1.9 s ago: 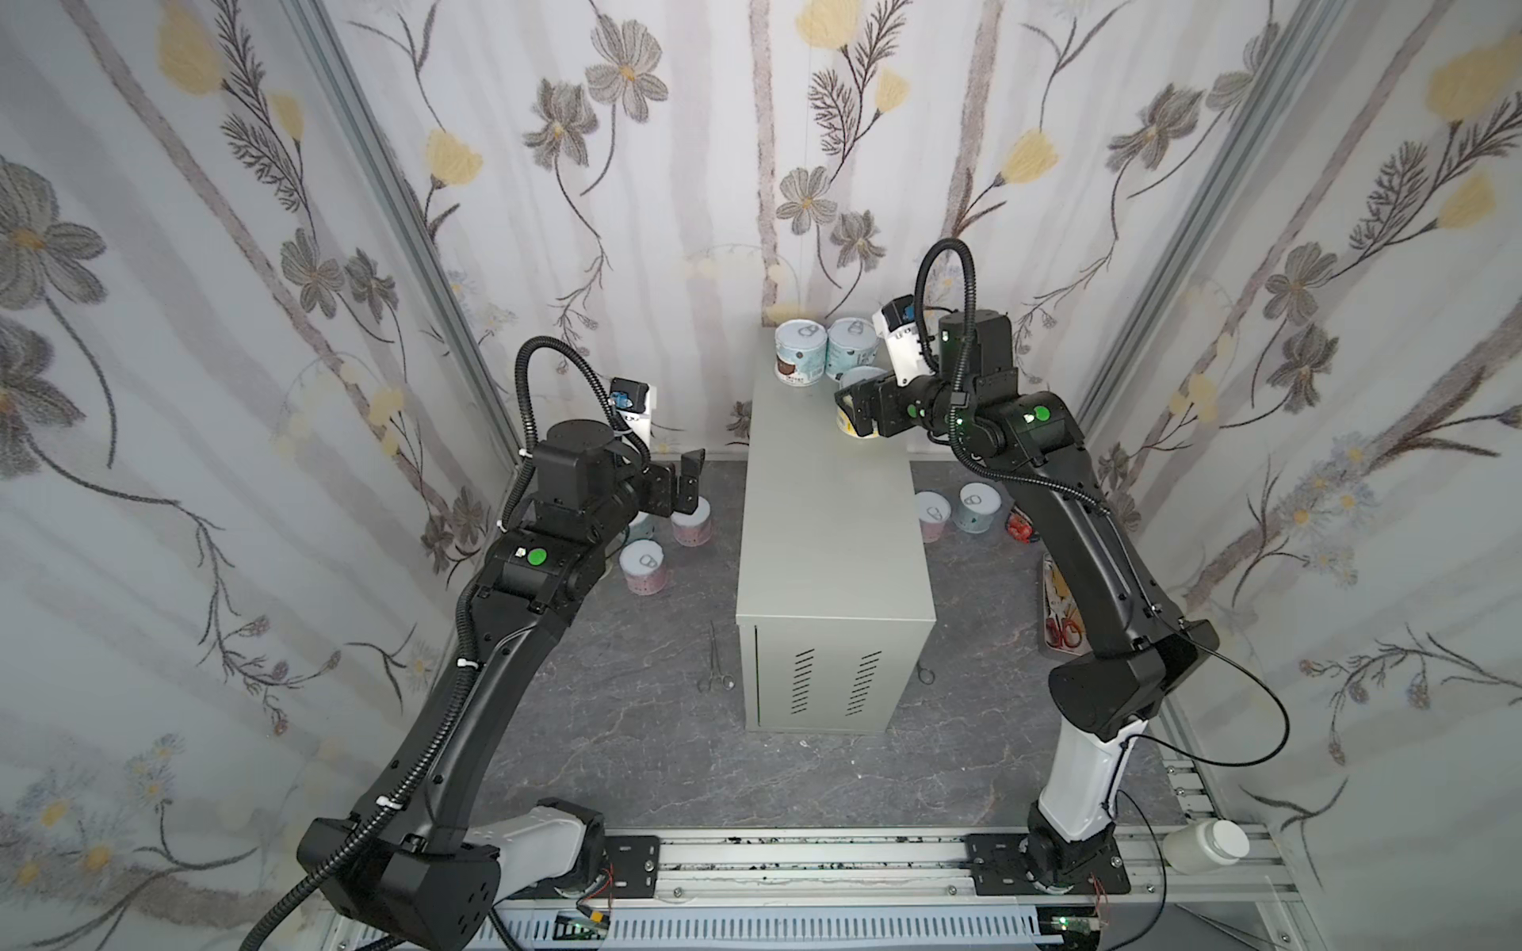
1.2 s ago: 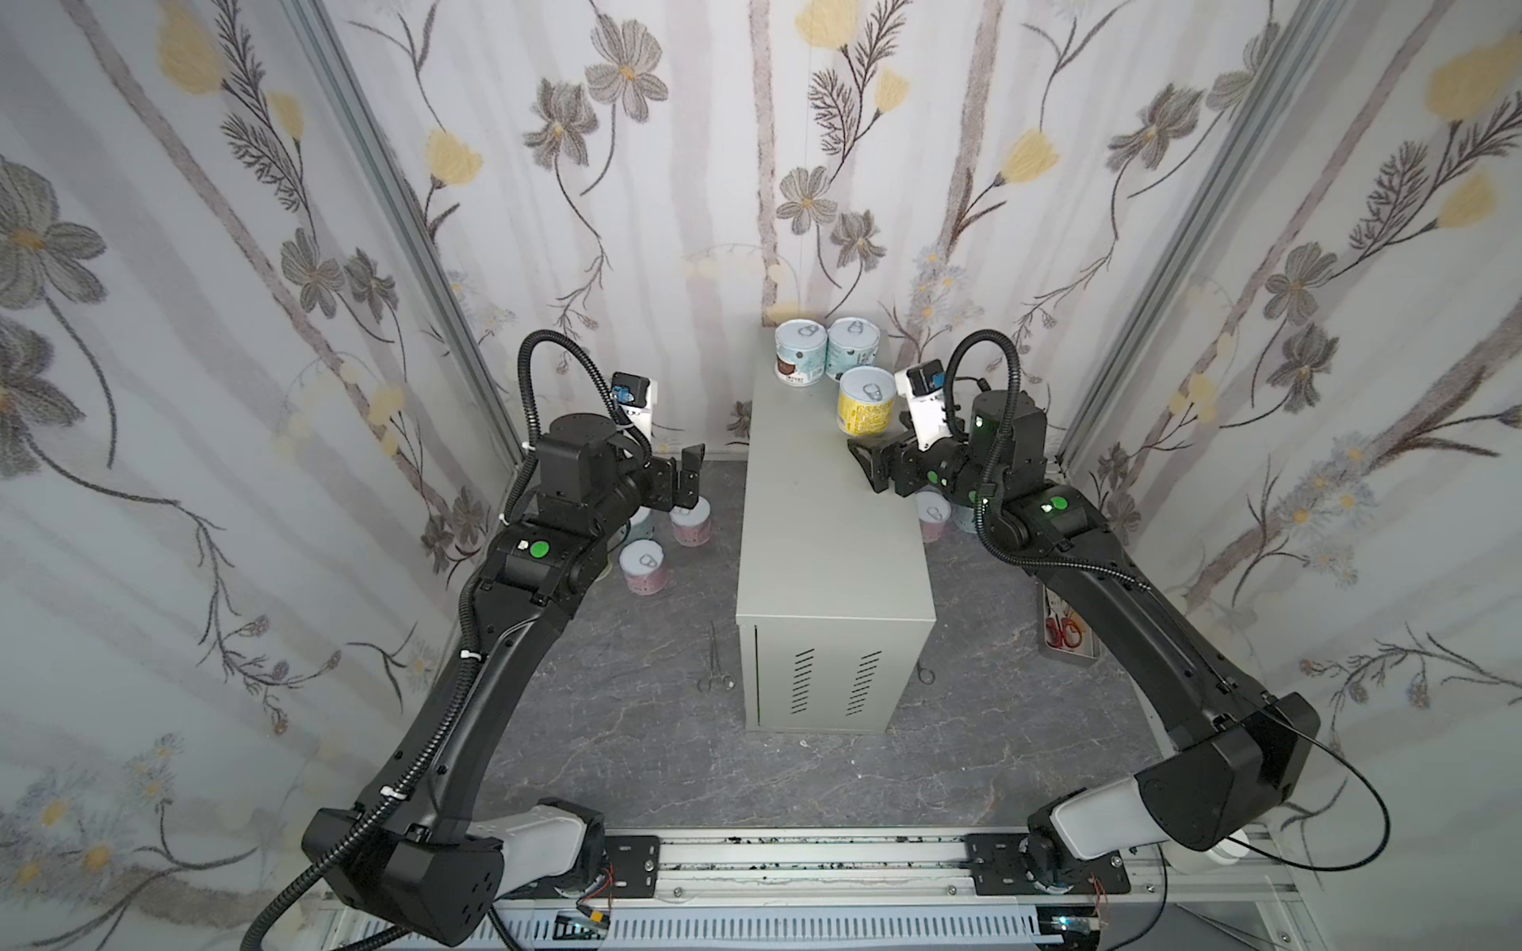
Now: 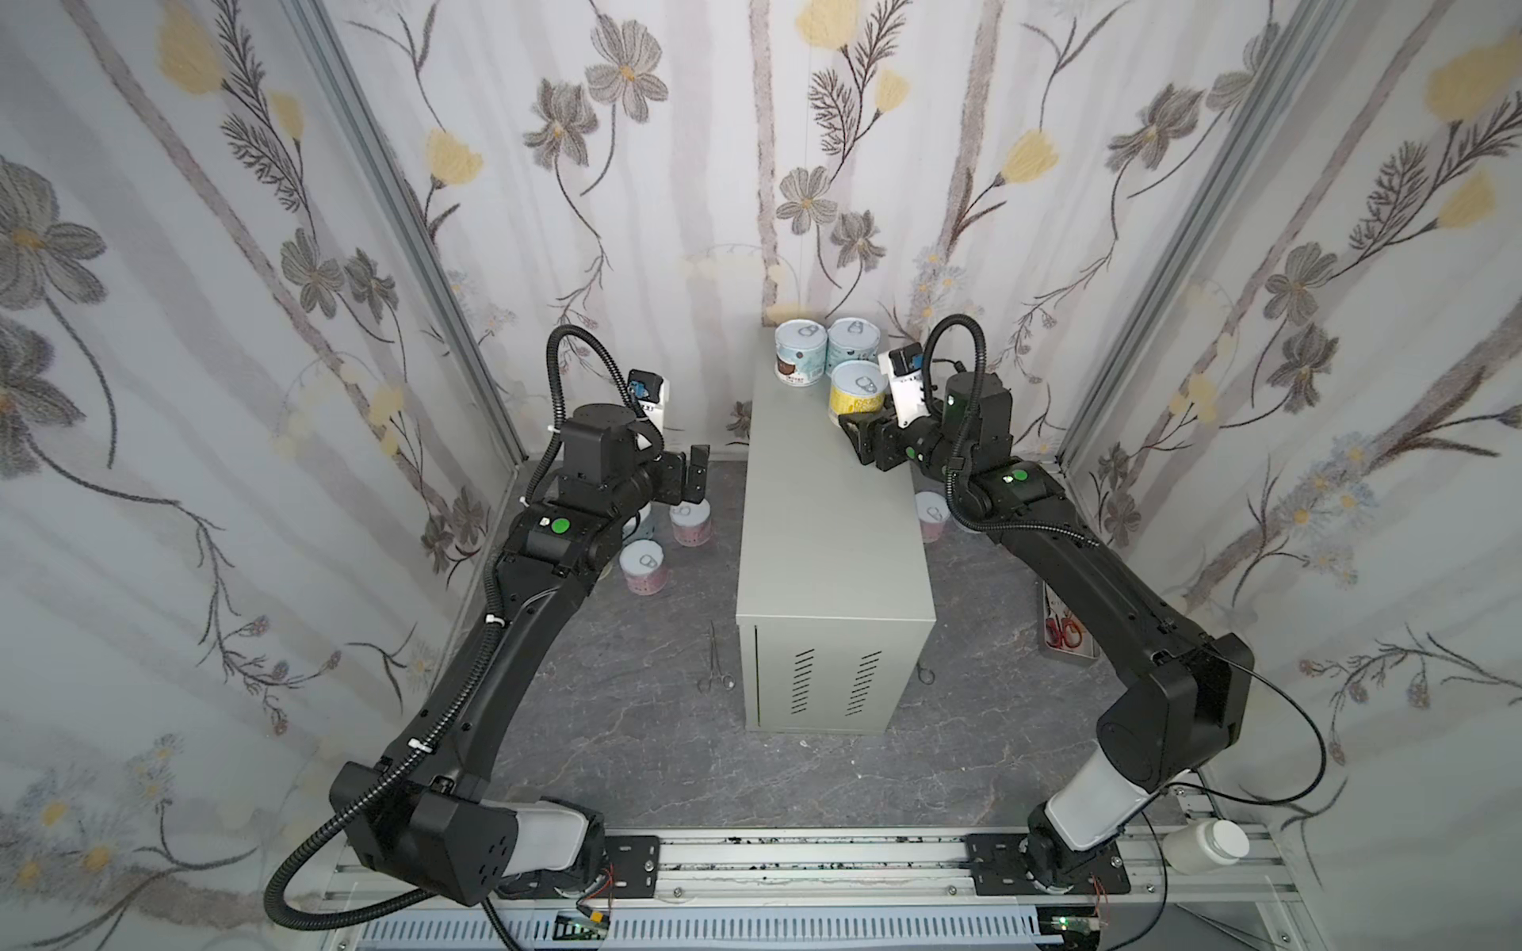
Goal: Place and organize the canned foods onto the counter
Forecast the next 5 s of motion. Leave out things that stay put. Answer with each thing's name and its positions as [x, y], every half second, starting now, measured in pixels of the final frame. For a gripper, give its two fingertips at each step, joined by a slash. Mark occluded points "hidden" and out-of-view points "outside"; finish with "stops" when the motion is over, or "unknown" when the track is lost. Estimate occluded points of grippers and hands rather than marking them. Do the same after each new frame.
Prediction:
robot's left gripper: [642, 431]/[707, 450] [643, 430]/[708, 448] [644, 431]/[709, 449] [644, 430]/[709, 448] [636, 446]/[701, 461] [618, 507]/[679, 505] [620, 549]/[675, 538] [621, 568]/[673, 557] stops
robot's right gripper: [842, 418]/[882, 399] [842, 411]/[882, 393] [843, 410]/[882, 392] [841, 407]/[880, 389] [840, 416]/[891, 392] [864, 431]/[919, 404] [893, 442]/[951, 417] [901, 444]/[960, 421] [904, 448]/[962, 425] [906, 450]/[964, 427] [917, 445]/[977, 422]

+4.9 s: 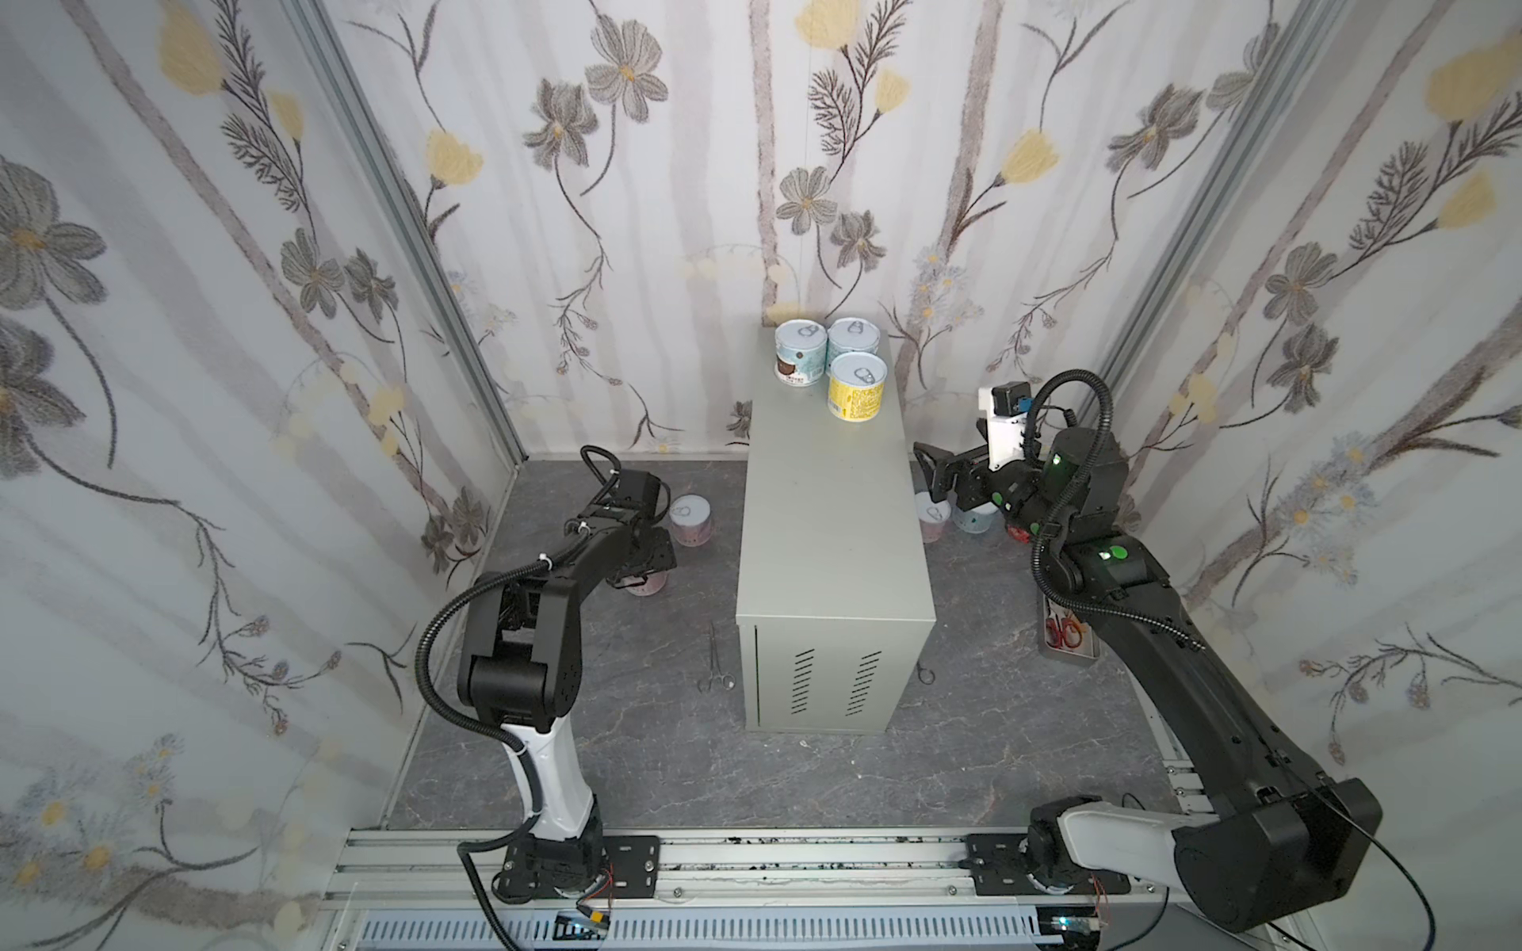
pink can: [642, 566] [663, 500] [683, 435] [739, 430] [770, 427] [777, 427] [778, 428] [778, 428] [778, 428] [781, 425] [785, 414]
robot's left gripper: [627, 567]/[664, 559] [620, 489]/[662, 481] [659, 428]/[706, 428] [722, 415]/[769, 425] [755, 416]/[800, 430] [766, 407]/[817, 424] [760, 386]/[818, 406] [725, 437]/[776, 468] [731, 425]/[770, 452] [750, 421]/[783, 446] [758, 411]/[788, 432]
robot's right gripper: [916, 446]/[976, 423] [921, 437]/[982, 413] [927, 434]/[989, 407] [911, 451]/[971, 419] [912, 460]/[972, 429] [918, 468]/[980, 438] [915, 471]/[976, 441] [895, 453]/[953, 421] [874, 435]/[930, 403] [863, 430]/[917, 397] [857, 424]/[909, 392]

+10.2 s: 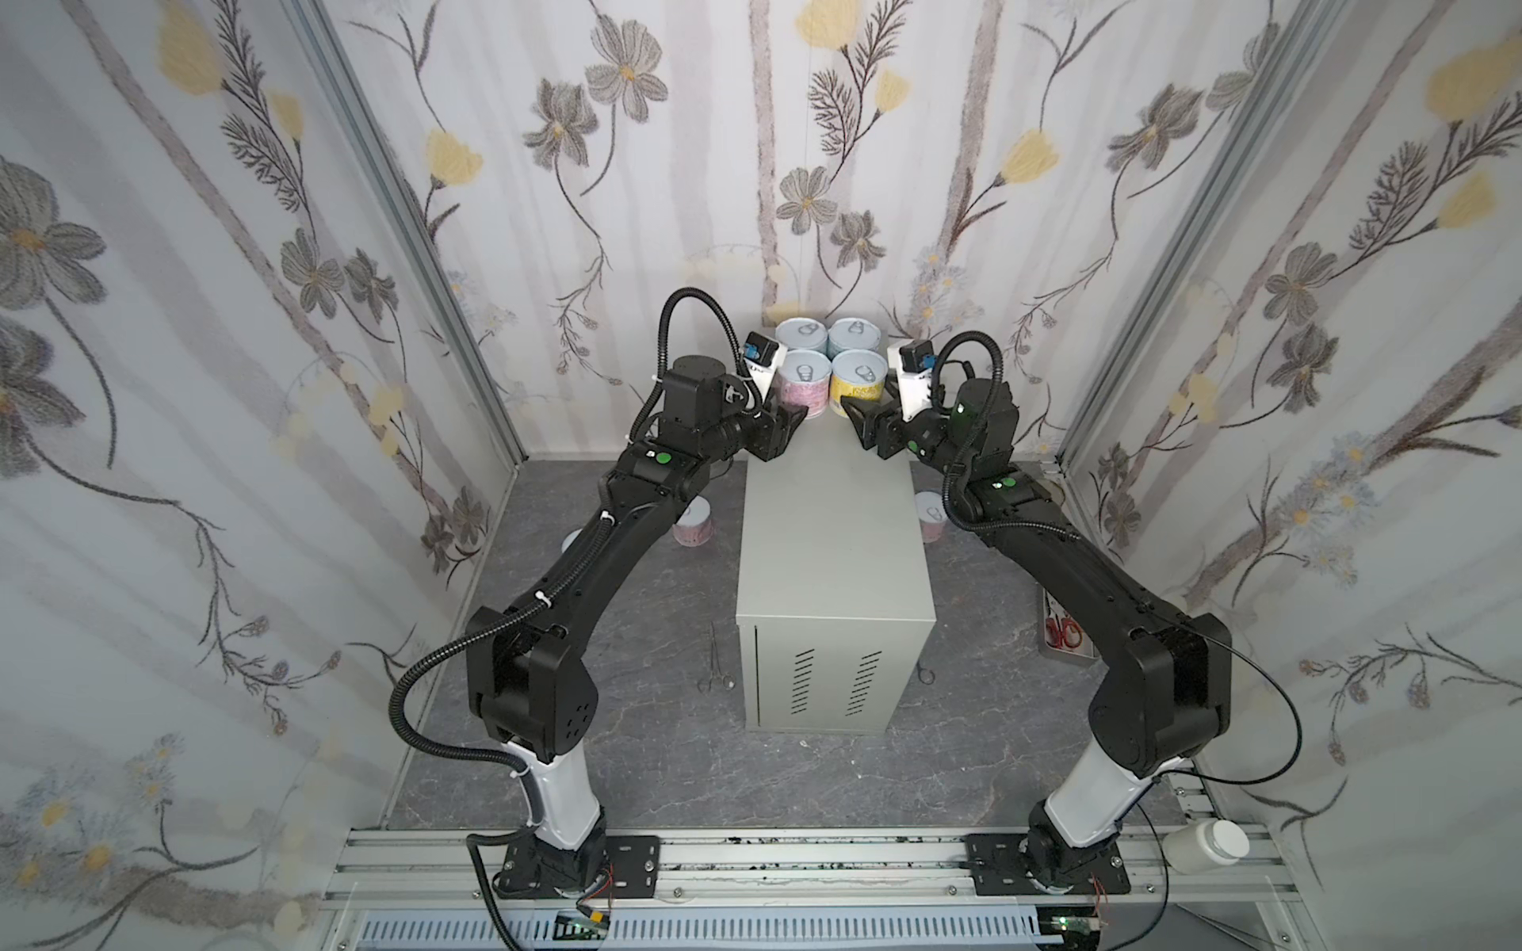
peach-pink patterned can: [930, 516] [930, 516] [930, 516] [930, 516] [930, 516] [930, 516] [930, 516] [930, 516] [930, 516] [932, 511] [944, 485]
robot's left gripper: [780, 392]/[807, 410] [781, 392]/[809, 412] [769, 389]/[811, 417] [725, 376]/[783, 410] [686, 384]/[750, 414] [646, 420]/[712, 439] [626, 446]/[689, 459] [632, 453]/[692, 464] [637, 456]/[695, 465] [644, 464]/[698, 470] [651, 459]/[703, 464]
robot's right gripper: [842, 400]/[878, 379] [842, 400]/[879, 379] [842, 411]/[894, 380] [909, 422]/[974, 400] [935, 457]/[989, 461] [909, 483]/[956, 491] [912, 496]/[958, 502] [909, 499]/[952, 503] [909, 509]/[946, 512] [913, 511]/[947, 513] [930, 473]/[966, 474]

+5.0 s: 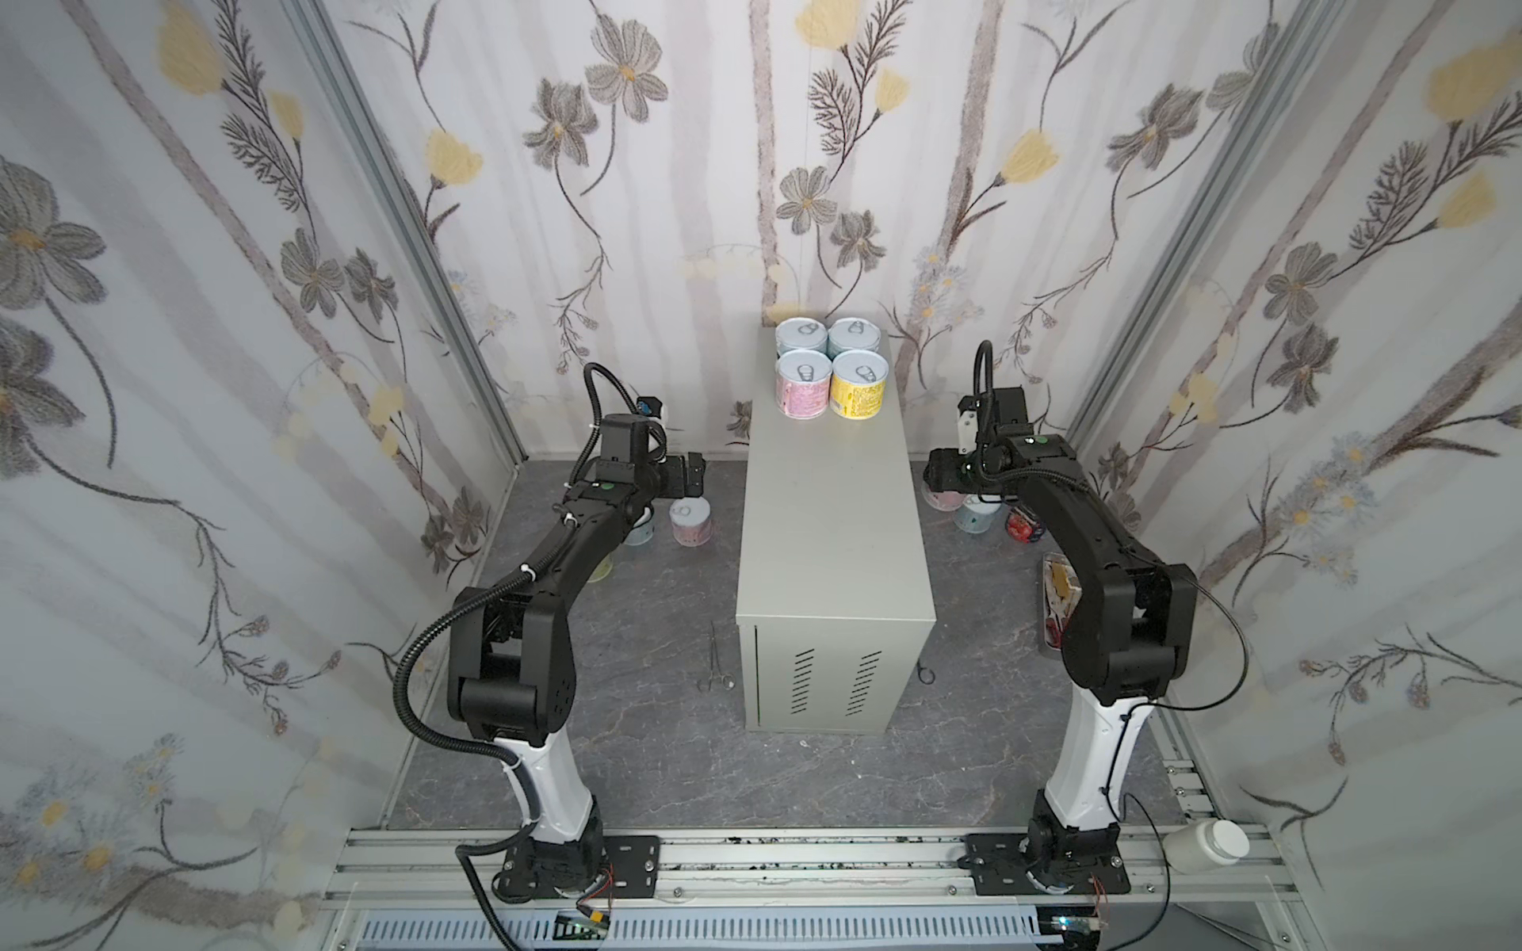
peach-pink patterned can: [944, 485] [969, 438] [942, 430] [908, 438] [883, 439] [872, 438] [873, 442] [873, 442] [870, 441] [865, 437] [863, 430]
robot's left gripper: [651, 459]/[703, 464] [657, 468]/[707, 471] [663, 477]/[711, 480] [666, 487]/[714, 490] [666, 493]/[714, 495] stops
robot's right gripper: [930, 473]/[966, 474] [950, 426]/[993, 423] [925, 422]/[973, 414] [885, 438]/[932, 424] [860, 438]/[906, 422] [848, 436]/[895, 418] [836, 435]/[893, 411] [855, 476]/[913, 447] [851, 475]/[899, 449] [847, 465]/[890, 443] [850, 456]/[892, 438]

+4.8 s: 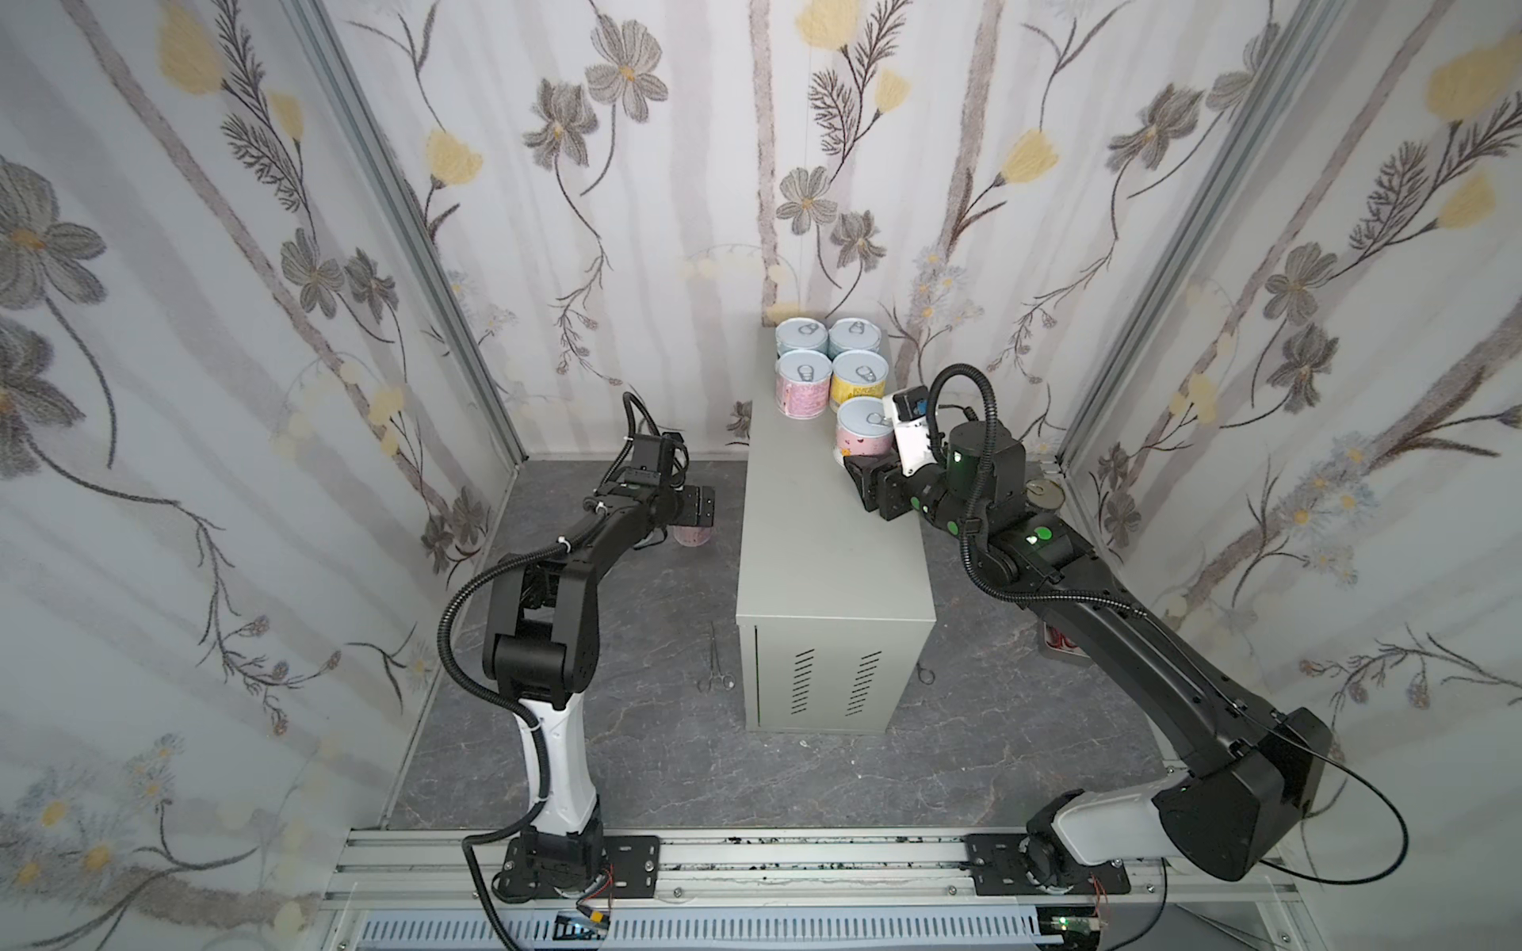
robot's right gripper: [848, 459]/[890, 440] [849, 452]/[890, 434] [844, 448]/[886, 429] [849, 446]/[889, 428] [852, 447]/[893, 429] [851, 448]/[891, 429] [851, 447]/[891, 429] [849, 446]/[891, 427] [855, 456]/[914, 429] [875, 461]/[938, 432] [890, 458]/[955, 430]

